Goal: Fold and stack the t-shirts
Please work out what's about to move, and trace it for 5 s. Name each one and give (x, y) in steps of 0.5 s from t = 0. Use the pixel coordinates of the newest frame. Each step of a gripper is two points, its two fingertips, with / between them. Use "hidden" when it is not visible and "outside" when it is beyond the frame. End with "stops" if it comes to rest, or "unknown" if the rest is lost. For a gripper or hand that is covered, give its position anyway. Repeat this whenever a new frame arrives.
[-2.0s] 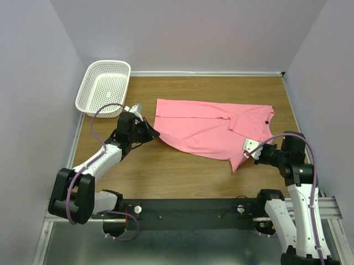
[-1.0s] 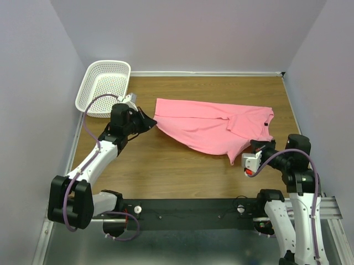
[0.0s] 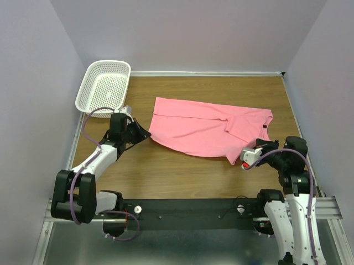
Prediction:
robot's left gripper: (150, 134)/(150, 134) (147, 137)/(147, 137) (145, 139)/(145, 139) (146, 137)/(146, 137) (148, 135)/(148, 135) (149, 131)/(149, 131) (151, 127)/(151, 127) (151, 126)/(151, 126) (151, 125)/(151, 125) (152, 125)/(152, 125) (151, 140)/(151, 140)
robot's right gripper: (257, 139)/(257, 139) (259, 137)/(259, 137) (262, 134)/(262, 134) (264, 131)/(264, 131) (264, 128)/(264, 128) (266, 124)/(266, 124) (268, 122)/(268, 122) (268, 121)/(268, 121) (269, 120)/(269, 120) (265, 121)/(265, 121) (246, 161)/(246, 161)

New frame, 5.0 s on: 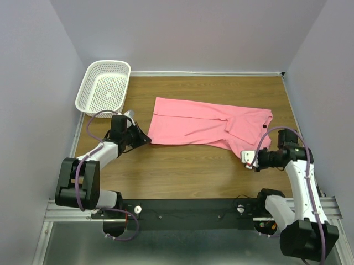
pink t-shirt: (214, 126) (216, 130) (216, 132) stops
robot's right gripper: (246, 158)/(246, 158) (250, 173)/(249, 169) (244, 156)/(247, 146) (242, 169)/(247, 162) (241, 168)/(245, 164) (242, 166)/(246, 161) (241, 169)/(245, 165) (239, 172)/(242, 168) (238, 167)/(241, 164) (237, 164)/(241, 160) (235, 158)/(239, 155)

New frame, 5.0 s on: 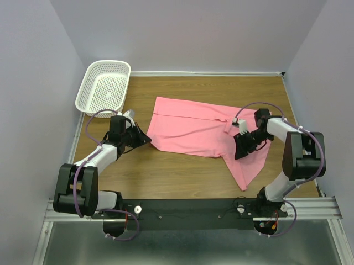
robot's left gripper: (151, 139)/(151, 139) (151, 139)/(151, 139) (151, 139)/(151, 139) (151, 137)/(151, 137) (151, 132)/(151, 132) stops
robot's right gripper: (235, 158)/(239, 155) (233, 157)/(235, 156) (238, 147)/(238, 147) (241, 143)/(241, 143) (244, 137)/(244, 137) (229, 149)/(229, 149) (217, 165)/(218, 159) (224, 175)/(224, 167) (224, 174)/(223, 167) (223, 172)/(221, 164) (222, 169)/(222, 168)

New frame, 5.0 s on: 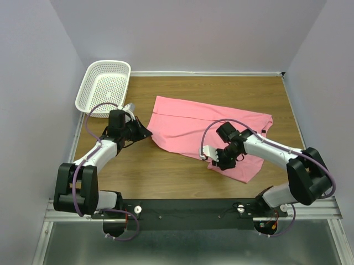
pink t-shirt: (216, 135) (216, 134) (216, 132) (215, 129) stops
robot's left gripper: (152, 133)/(152, 133) (152, 133)/(152, 133) (152, 133)/(152, 133) (152, 132)/(152, 132) (152, 127)/(152, 127) (153, 124)/(153, 124) (150, 127)/(150, 127) (144, 131)/(144, 131) (145, 133)/(145, 133) (145, 133)/(145, 133) (146, 129)/(146, 129)
robot's right gripper: (222, 169)/(222, 168) (223, 165)/(223, 165) (232, 157)/(232, 157) (240, 146)/(240, 146) (247, 140)/(247, 140) (251, 138)/(251, 138) (251, 139)/(251, 139) (246, 140)/(246, 140) (242, 139)/(242, 139) (247, 137)/(247, 137) (249, 136)/(249, 136)

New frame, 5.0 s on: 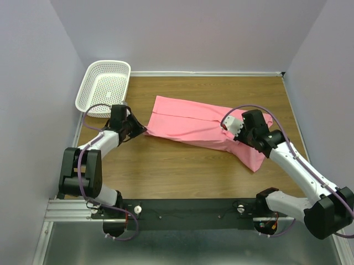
pink t-shirt: (215, 128) (216, 127) (216, 126) (216, 126) (217, 127) (219, 132) (219, 132) (219, 132) (222, 130) (230, 122) (231, 119)
robot's left gripper: (146, 129)/(146, 129) (148, 125)/(148, 125) (148, 122)/(148, 122) (150, 121)/(150, 121) (150, 123)/(150, 123) (149, 129)/(149, 129) (139, 122)/(147, 121) (123, 113)/(137, 114) (126, 115)/(139, 116) (131, 117)/(143, 116) (149, 101)/(158, 100)
robot's right gripper: (249, 136)/(249, 136) (251, 134)/(251, 134) (251, 133)/(251, 133) (252, 133)/(252, 133) (246, 136)/(246, 136) (221, 166)/(221, 164) (257, 126)/(266, 123) (265, 114)/(275, 116) (268, 117)/(269, 117) (270, 97)/(270, 97) (257, 89)/(269, 88)

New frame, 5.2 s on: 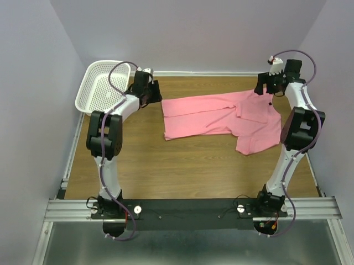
pink t-shirt: (231, 118) (231, 118) (217, 114) (208, 112) stops
robot's left gripper: (153, 99)/(161, 98) (165, 103)/(166, 103) (151, 91)/(151, 91) (143, 83)/(153, 82) (120, 107)/(136, 107) (120, 112)/(136, 113) (120, 112)/(136, 113) (136, 121)/(143, 120) (142, 128)/(148, 123) (143, 123)/(146, 121) (143, 118)/(143, 118)
robot's right gripper: (254, 92)/(267, 89) (242, 115)/(253, 111) (245, 116)/(258, 109) (241, 141)/(247, 130) (231, 132)/(233, 127) (228, 137)/(230, 132) (228, 137)/(229, 135) (231, 130)/(231, 130) (232, 134)/(232, 134) (232, 134)/(232, 134) (239, 129)/(239, 129)

